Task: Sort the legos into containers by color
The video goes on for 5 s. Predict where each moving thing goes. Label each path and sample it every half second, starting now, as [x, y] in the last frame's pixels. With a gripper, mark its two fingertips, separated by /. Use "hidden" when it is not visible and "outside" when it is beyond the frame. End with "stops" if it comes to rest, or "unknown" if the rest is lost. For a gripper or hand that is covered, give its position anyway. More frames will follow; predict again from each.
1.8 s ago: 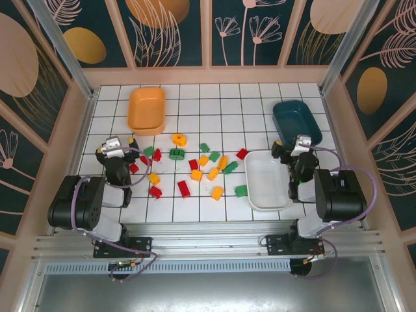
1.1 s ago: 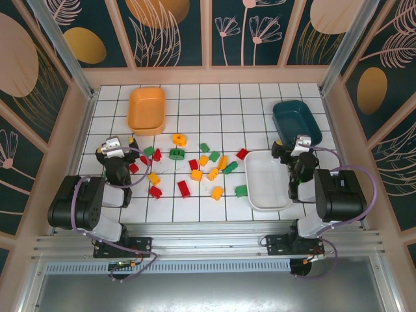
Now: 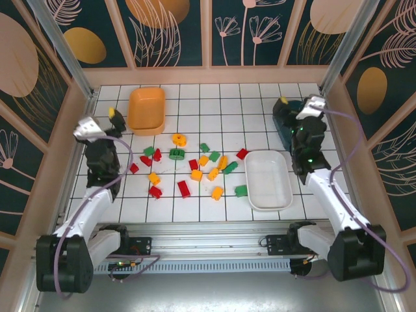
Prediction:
orange container: [146, 111] [146, 111] [146, 111] [146, 111] [146, 111] [147, 111] [153, 110] [163, 107] [174, 105] [181, 106] [182, 108]
white container: [268, 180] [267, 180] [265, 181] [264, 181] [257, 177] [255, 171] [252, 155] [241, 129] [231, 111] [224, 110] [220, 113]
green lego block: [241, 191] [240, 191] [239, 192] [238, 192] [229, 190] [224, 189] stops
robot's left gripper: [85, 121]/[109, 110] [103, 88]/[122, 76] [121, 110]/[139, 105] [123, 114]/[139, 111] [123, 116]/[138, 114] [125, 116]/[136, 114] [129, 116]/[132, 116] [137, 117]/[138, 116] [157, 109]/[157, 109] [163, 110]/[164, 110] [165, 112]/[165, 112]
robot's right gripper: [285, 99]/[309, 105] [286, 134]/[300, 143] [280, 159]/[292, 167] [276, 166]/[284, 170] [277, 168]/[280, 169] [276, 166]/[278, 167] [279, 147]/[281, 148] [263, 108]/[264, 108] [247, 105]/[249, 105] [238, 101]/[240, 101] [236, 99]/[240, 100]

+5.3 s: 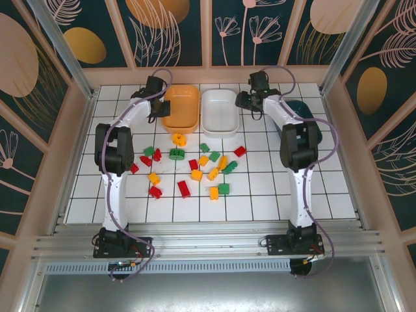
dark teal container: [297, 125] [296, 125] [292, 127] [284, 126] [259, 114] stops
robot's left gripper: [162, 112]/[162, 112] [162, 115]/[163, 115] [164, 117]/[169, 116] [158, 112]/[171, 110] [149, 125]/[164, 120] [148, 138]/[163, 132] [143, 160]/[154, 151] [147, 160]/[158, 150] [149, 160]/[159, 150] [151, 157]/[162, 147] [180, 148]/[193, 143]
robot's right gripper: [240, 102]/[249, 104] [274, 112]/[286, 114] [271, 118]/[276, 119] [263, 113]/[264, 114] [238, 99]/[246, 101] [256, 103]/[265, 106] [231, 162]/[243, 164] [216, 182]/[230, 182] [221, 186]/[233, 186] [233, 185]/[240, 185] [249, 134]/[255, 135]

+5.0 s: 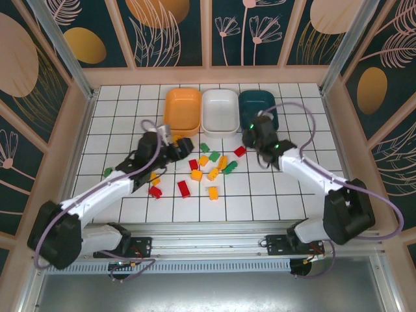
yellow lego block: [213, 193] [213, 193] [213, 193] hidden hidden hidden hidden hidden [225, 121] stops
robot's left gripper: [179, 148]/[191, 143] [206, 175]/[222, 176] [206, 185]/[222, 186] [211, 190]/[219, 191] [223, 162]/[229, 164] [211, 99]/[217, 99] [217, 111]/[223, 111] [215, 113]/[226, 113] [193, 116]/[209, 114] [179, 187]/[194, 183] [178, 192]/[189, 190]
robot's right gripper: [248, 136]/[255, 137] [259, 110]/[267, 112] [259, 106]/[271, 109] [256, 121]/[268, 123] [262, 128]/[275, 131] [262, 135]/[273, 139] [259, 137]/[271, 141] [255, 137]/[268, 140] [249, 139]/[262, 141] [243, 139]/[256, 141] [242, 140]/[255, 142]

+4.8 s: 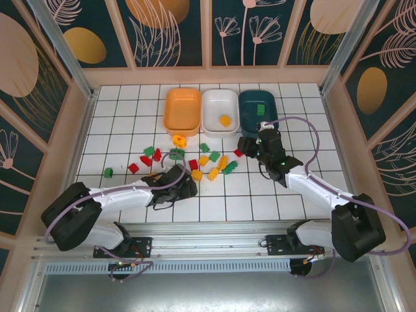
long green lego brick: [230, 168] [230, 168] [230, 168] [230, 168] [230, 168] [230, 168] [230, 168] [230, 163] [245, 135] [261, 115] [263, 125]
robot's left gripper: [178, 192]/[193, 189] [180, 191]/[186, 190] [178, 138]/[185, 136] [182, 106]/[187, 105] [184, 108]/[193, 106] [178, 117]/[190, 114] [162, 135]/[177, 130] [155, 144]/[170, 139] [153, 146]/[168, 140] [152, 157]/[169, 150] [148, 164]/[166, 155]
robot's right gripper: [242, 140]/[255, 142] [244, 139]/[256, 142] [244, 138]/[256, 141] [238, 146]/[251, 148] [235, 164]/[247, 169] [232, 165]/[243, 171] [228, 164]/[236, 169] [229, 163]/[233, 165] [256, 118]/[260, 120] [257, 116]/[262, 118] [255, 109]/[267, 113]

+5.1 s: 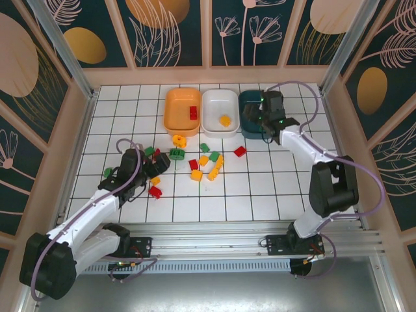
yellow lego block: [219, 162] [219, 162] hidden hidden hidden hidden hidden [211, 120] stops
robot's left gripper: [147, 169]/[165, 159] [146, 179]/[161, 167] [155, 169]/[169, 158] [157, 167]/[171, 157] [155, 166]/[170, 156] [148, 178]/[164, 168] [148, 188]/[162, 179] [148, 195]/[161, 187] [151, 196]/[165, 189] [152, 194]/[163, 191] [155, 189]/[166, 186]
robot's right gripper: [249, 110]/[261, 113] [212, 149]/[224, 148] [214, 162]/[225, 163] [221, 158]/[225, 158] [228, 119]/[232, 120] [219, 112]/[225, 112] [218, 115]/[229, 115] [221, 119]/[232, 119] [223, 122]/[234, 122] stops

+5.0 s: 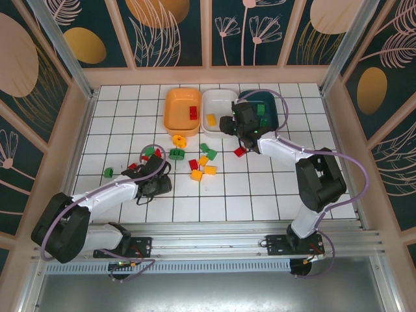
rounded green lego piece: [177, 154] [177, 154] [177, 154] [177, 154] [177, 154] [176, 154] [176, 154] [178, 148] [181, 142] [229, 106] [252, 118]
robot's left gripper: [155, 188]/[166, 186] [171, 150]/[181, 148] [177, 114]/[186, 111] [176, 107]/[192, 104] [152, 127]/[171, 119] [133, 155]/[153, 144] [134, 156]/[154, 145] [135, 155]/[155, 145] [136, 153]/[156, 142] [140, 149]/[159, 138] [174, 155]/[191, 150]
robot's right gripper: [224, 121]/[235, 122] [231, 119]/[242, 120] [237, 133]/[247, 134] [221, 143]/[233, 142] [187, 146]/[201, 141] [168, 153]/[183, 145] [170, 163]/[183, 155] [173, 159]/[181, 154] [176, 155]/[181, 152] [236, 109]/[243, 109] [252, 115]/[262, 117]

